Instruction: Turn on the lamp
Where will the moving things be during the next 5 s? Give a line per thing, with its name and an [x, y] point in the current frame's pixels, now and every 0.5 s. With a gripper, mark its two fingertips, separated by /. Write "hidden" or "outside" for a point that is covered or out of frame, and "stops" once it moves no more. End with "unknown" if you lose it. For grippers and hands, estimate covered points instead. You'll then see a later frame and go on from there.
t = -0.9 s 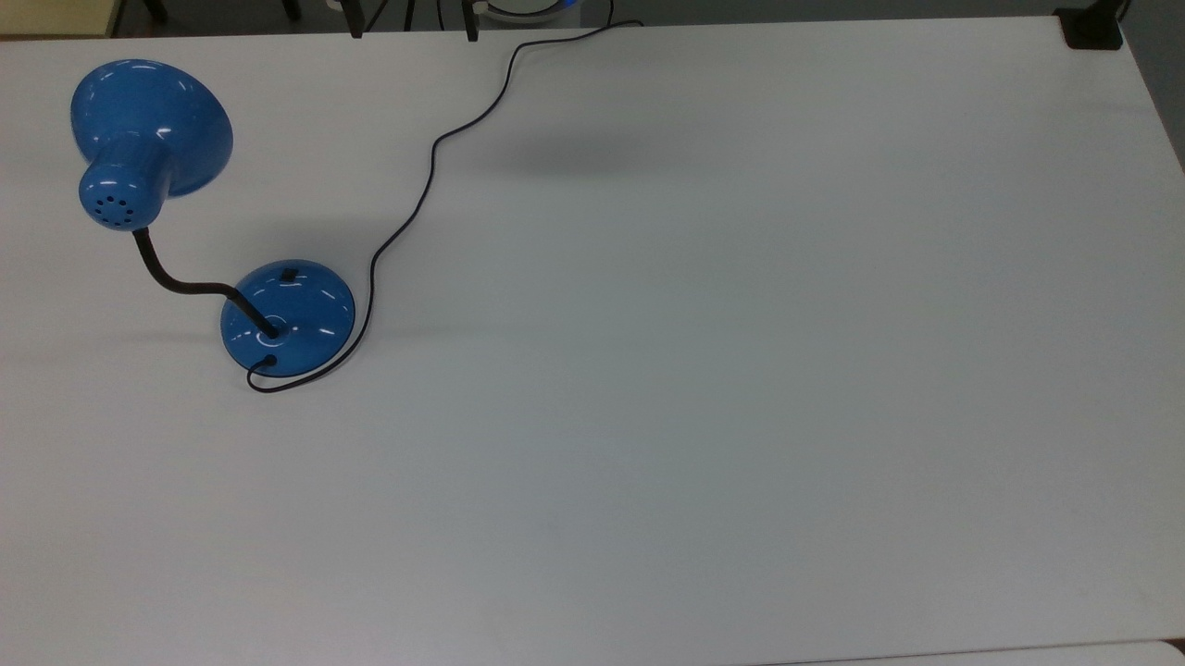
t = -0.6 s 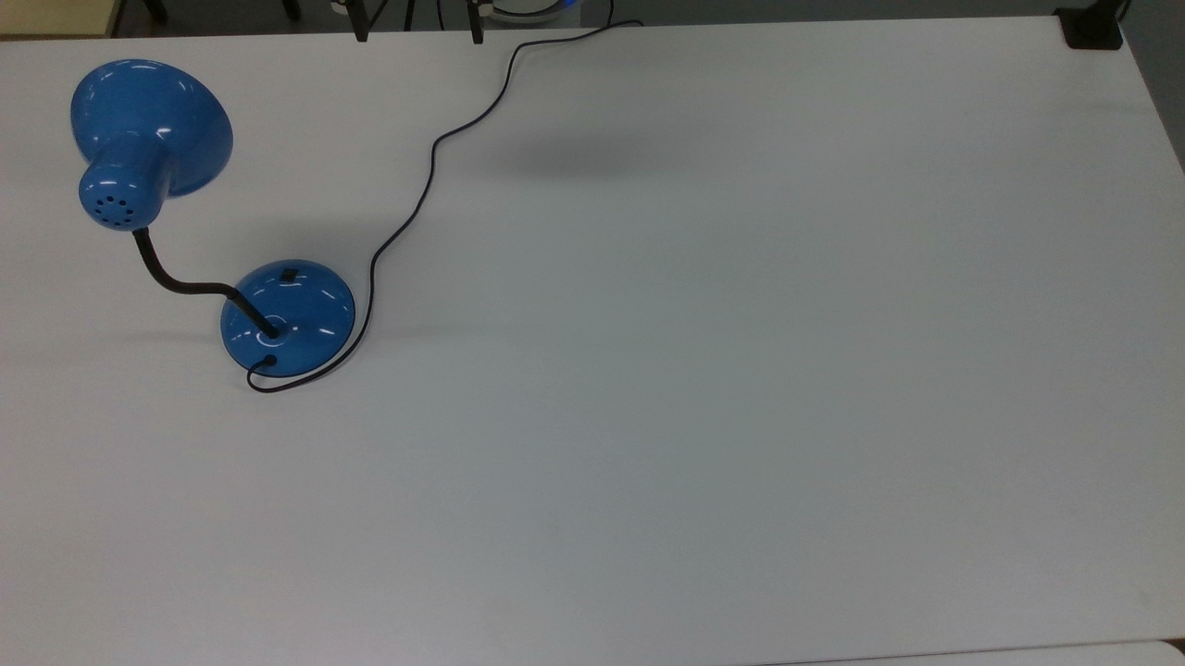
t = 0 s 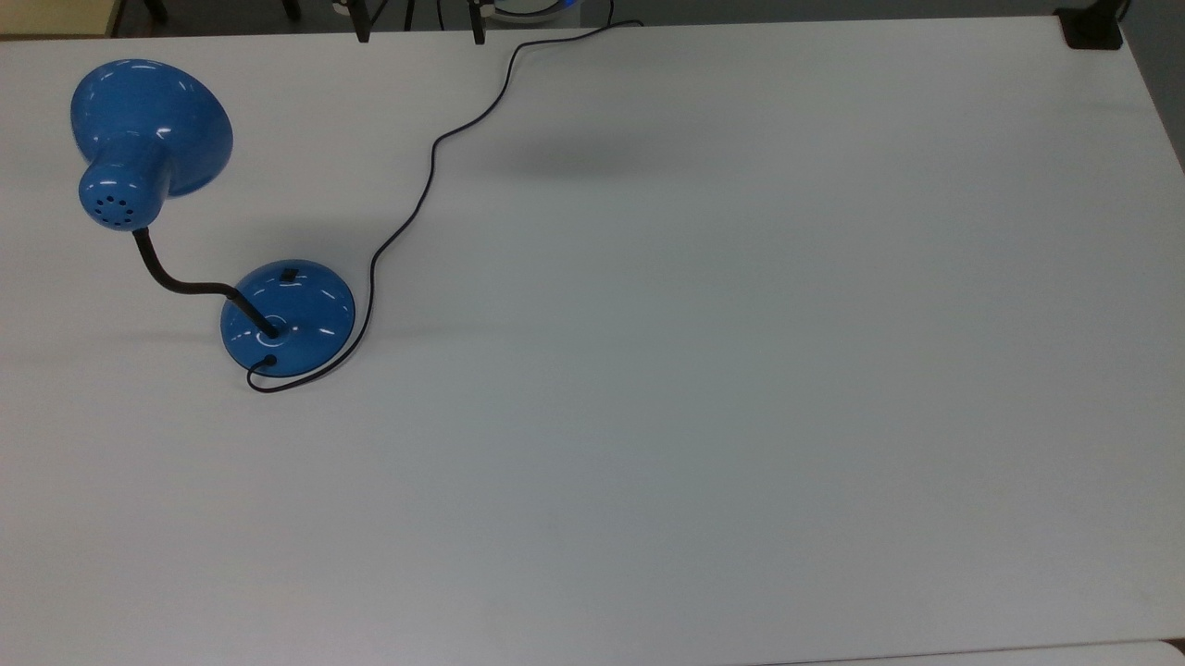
gripper: [368, 33]/[473, 35] [349, 16]/outside [311, 28]/[382, 7] [333, 99]/[334, 99] [329, 193]/[330, 193] [306, 250]/[307, 250] [294, 270]/[295, 270] [291, 278]/[292, 278] stops

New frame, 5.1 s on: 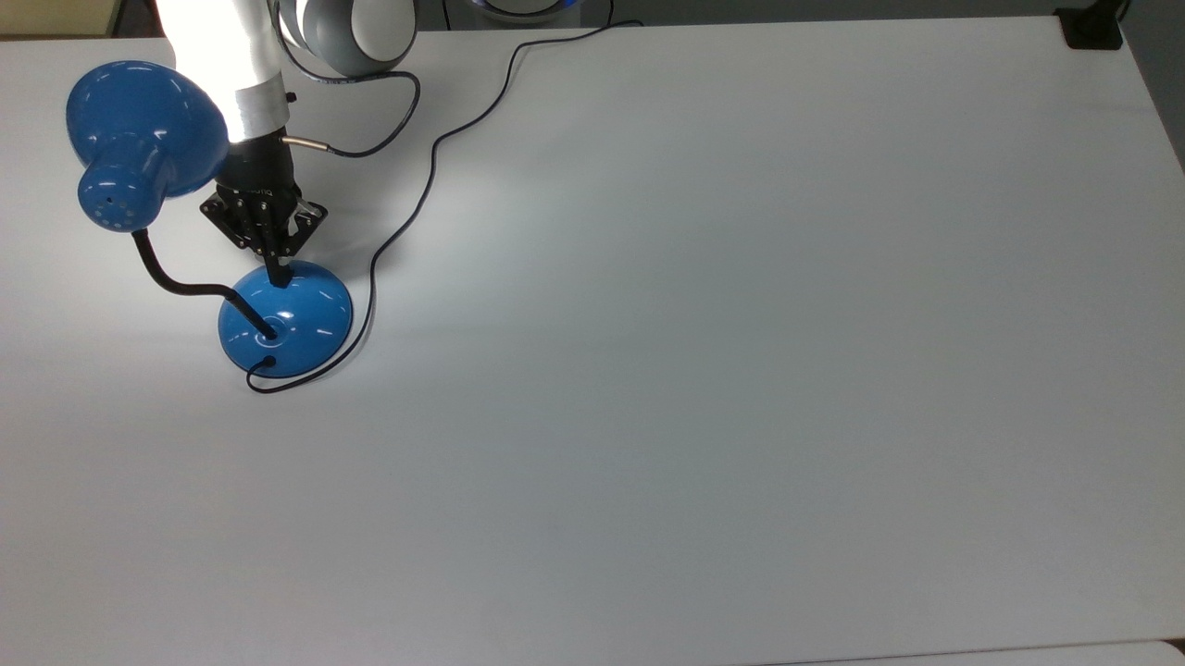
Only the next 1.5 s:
gripper: [282, 281]/[282, 281] [278, 283]/[279, 283] [265, 204]/[299, 204] [254, 104]/[335, 94]

